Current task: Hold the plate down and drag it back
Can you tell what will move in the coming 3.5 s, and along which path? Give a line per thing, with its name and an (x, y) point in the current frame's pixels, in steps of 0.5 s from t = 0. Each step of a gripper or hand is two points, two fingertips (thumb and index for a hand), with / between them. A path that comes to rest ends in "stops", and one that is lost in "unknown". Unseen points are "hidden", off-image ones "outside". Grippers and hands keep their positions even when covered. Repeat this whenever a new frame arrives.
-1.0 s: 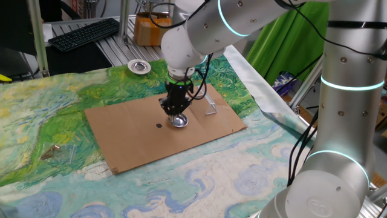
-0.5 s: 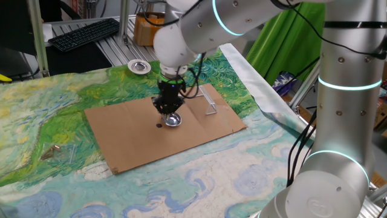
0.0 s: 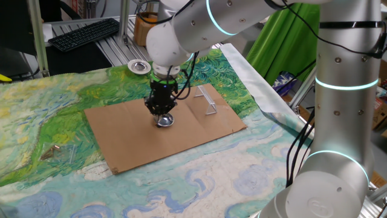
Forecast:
human hand: outside outside outside outside (48, 11)/(53, 16) (64, 11)/(71, 15) (87, 13)/(96, 15) (96, 15)/(105, 16)
gripper: (157, 120)/(157, 120) (154, 122)/(154, 122) (153, 122)/(153, 122) (157, 117)/(157, 117) (168, 109)/(170, 108) (172, 105)/(181, 104) stops

